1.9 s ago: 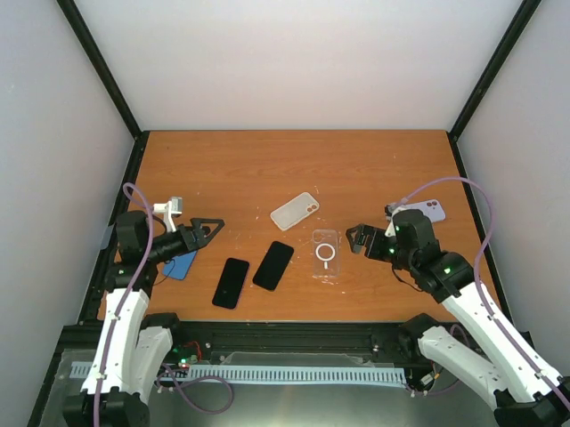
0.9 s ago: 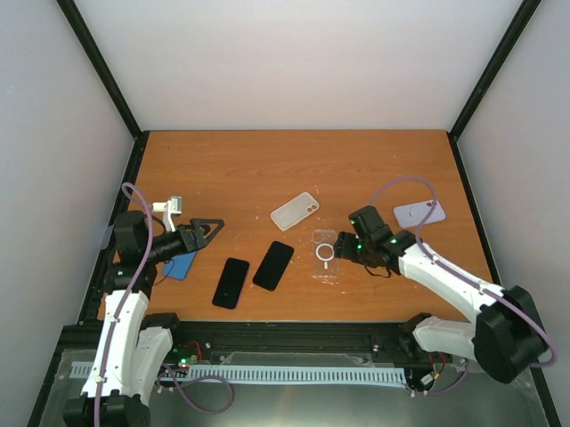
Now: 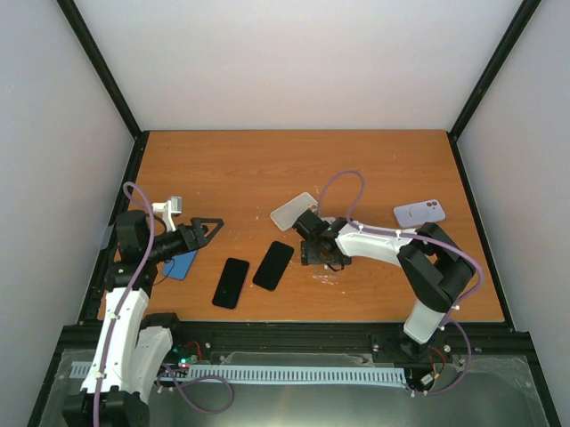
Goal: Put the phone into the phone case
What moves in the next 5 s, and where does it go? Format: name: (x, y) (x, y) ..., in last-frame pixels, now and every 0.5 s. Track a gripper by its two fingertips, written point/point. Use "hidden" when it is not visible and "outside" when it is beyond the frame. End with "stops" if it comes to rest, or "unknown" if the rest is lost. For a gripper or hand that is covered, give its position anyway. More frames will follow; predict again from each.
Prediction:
clear phone case with white ring: (325, 254) (325, 252) (314, 262) (300, 263) (295, 259) (303, 258) (318, 261) (304, 268) (309, 273) (314, 277) (314, 278)
robot's left gripper: (206, 228)/(221, 222) (206, 228)/(221, 222) (208, 230)/(221, 223) (219, 231)/(229, 224) (273, 241)/(279, 237) (299, 241)/(300, 241) (319, 246)/(320, 246) (305, 254)/(306, 254) (316, 266)/(332, 265) (281, 248)/(311, 248) (263, 256)/(294, 260)
robot's right gripper: (309, 257)/(339, 256) (310, 257)/(336, 257) (305, 268)/(328, 270) (290, 269)/(303, 273) (290, 262)/(300, 265) (294, 262)/(308, 266) (329, 260)/(352, 266) (337, 259)/(361, 266) (342, 260)/(367, 267) (341, 261)/(366, 269) (337, 262)/(362, 269)

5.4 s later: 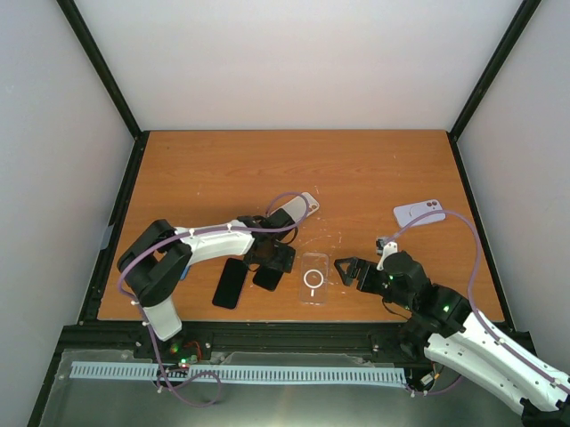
black phone: (273, 265) (276, 267) (278, 268) (278, 268) (286, 268) (299, 269) (310, 274) (316, 276) stops
robot's left gripper: (258, 259)/(288, 265) (262, 260)/(285, 265) (264, 261)/(290, 266) (266, 259)/(291, 267) (269, 262)/(292, 268) (292, 264)/(315, 266) (304, 269)/(326, 266) (303, 274)/(327, 270) (292, 263)/(314, 258) (285, 267)/(300, 263) (290, 269)/(302, 266)
robot's right gripper: (336, 262)/(361, 268) (335, 262)/(361, 269) (330, 267)/(356, 273) (330, 267)/(356, 273) (330, 268)/(355, 274) (330, 269)/(355, 275) (332, 269)/(356, 276) (332, 272)/(355, 279) (332, 274)/(352, 279) (332, 279)/(342, 282) (325, 277)/(335, 278)

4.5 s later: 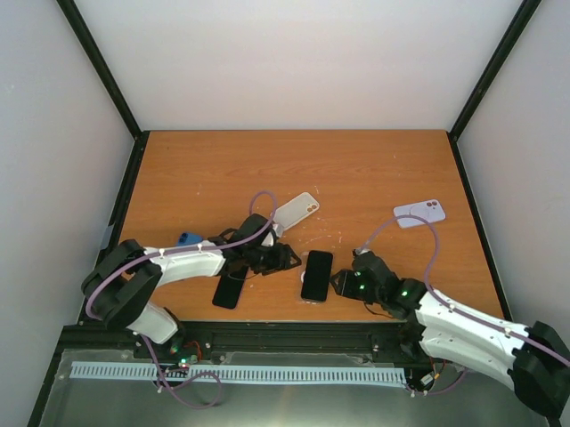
black phone: (317, 276) (316, 276) (315, 276) (310, 277) (312, 280) (312, 280) (309, 280) (304, 278) stops
robot's left gripper: (286, 266)/(300, 262) (290, 269)/(303, 266) (294, 270)/(304, 268) (297, 270)/(305, 268) (296, 278)/(305, 275) (295, 280)/(303, 277) (296, 283)/(302, 280) (292, 285)/(299, 282) stops
robot's right gripper: (331, 279)/(342, 281) (324, 276)/(334, 278) (322, 273)/(329, 274) (316, 274)/(323, 274) (318, 268)/(330, 271) (317, 277)/(331, 282) (310, 274)/(322, 281) (304, 266)/(313, 273) (304, 271)/(316, 276) (315, 274)/(327, 277) (304, 272)/(315, 277)

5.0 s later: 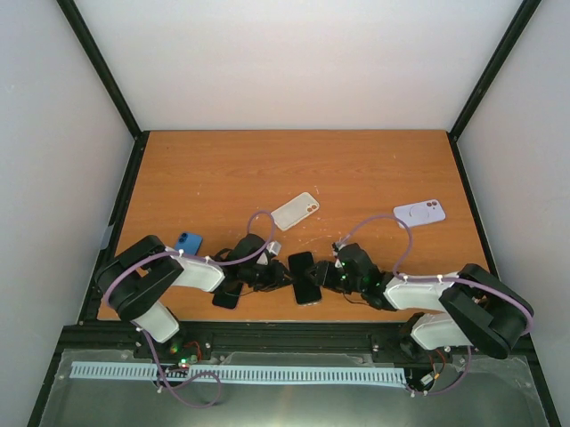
clear phone case with white ring: (305, 279) (300, 283) (299, 282) (298, 281) (297, 281) (300, 279) (302, 261) (296, 257) (293, 263) (292, 268) (292, 273)
black phone: (305, 278) (300, 282) (298, 280) (297, 279) (296, 280) (298, 279) (301, 261) (295, 256) (292, 262) (291, 269) (291, 275)
robot's left gripper: (291, 283)/(296, 281) (287, 283)/(293, 281) (286, 283)/(294, 280) (286, 285)/(295, 281) (286, 285)/(295, 281) (285, 285)/(294, 281) (277, 273)/(286, 268) (285, 265)/(286, 265) (284, 269)/(284, 269) (282, 278)/(282, 280) (282, 282)/(282, 284)
robot's right gripper: (304, 272)/(315, 277) (302, 278)/(311, 284) (300, 270)/(308, 277) (296, 275)/(303, 280) (300, 279)/(302, 280) (302, 276)/(304, 277) (308, 260)/(309, 260) (305, 256)/(306, 256) (303, 260)/(304, 260) (307, 249)/(310, 249) (305, 250)/(307, 250)

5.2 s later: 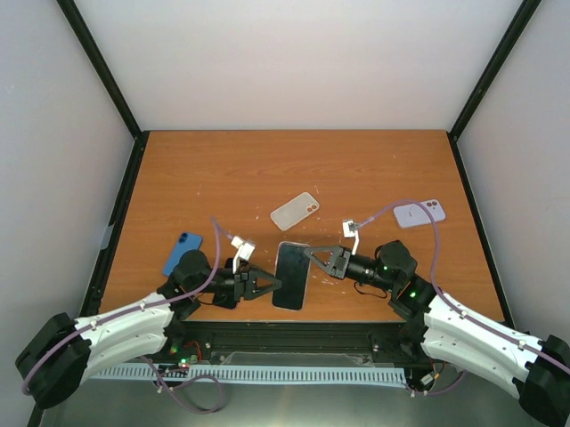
clear phone case with white ring: (292, 275) (290, 284) (289, 290) (289, 287) (299, 280) (319, 271) (326, 272) stops
black phone: (291, 277) (289, 285) (289, 290) (289, 287) (298, 281) (318, 272) (326, 272) stops
black phone with reddish edge: (231, 283) (231, 283) (231, 283) (231, 283) (231, 283) (231, 283) (231, 283) (238, 286) (241, 287) stops
robot's left gripper: (282, 282)/(282, 284) (275, 264)/(277, 269) (275, 261)/(278, 264) (279, 261)/(279, 262) (260, 251)/(280, 250) (231, 269)/(261, 261) (219, 275)/(249, 265) (227, 276)/(256, 265) (234, 273)/(261, 262) (219, 279)/(247, 264) (227, 278)/(253, 263)
robot's right gripper: (305, 250)/(306, 250) (303, 259)/(304, 259) (301, 264)/(302, 264) (302, 262)/(303, 262) (309, 258)/(311, 258) (332, 248)/(335, 249) (342, 248)/(350, 251) (367, 227)/(377, 233) (345, 222)/(355, 228) (303, 221)/(312, 228) (294, 217)/(301, 222)

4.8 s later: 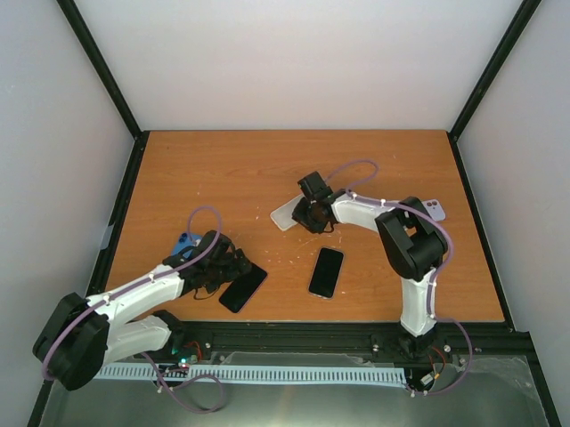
black phone with reddish edge: (243, 287) (243, 287) (243, 287) (253, 290) (257, 291) (258, 291) (259, 291) (262, 287) (278, 261) (290, 251) (295, 253)
frosted white phone case: (295, 211) (296, 216) (295, 243) (295, 254) stops
robot's left gripper: (223, 279)/(250, 264) (230, 280)/(256, 265) (218, 286)/(245, 269) (238, 297)/(263, 285) (244, 296)/(276, 291) (240, 289)/(273, 289) (245, 287)/(273, 290) (250, 288)/(275, 290) (265, 259)/(289, 257) (286, 246)/(307, 246) (287, 250)/(308, 250)
robot's right gripper: (294, 219)/(304, 225) (300, 221)/(301, 222) (307, 251)/(307, 251) (304, 258)/(312, 259) (304, 247)/(325, 250) (314, 244)/(337, 248) (315, 242)/(337, 247) (315, 245)/(338, 249) (321, 247)/(343, 252) (327, 248)/(348, 253) (327, 247)/(349, 253)

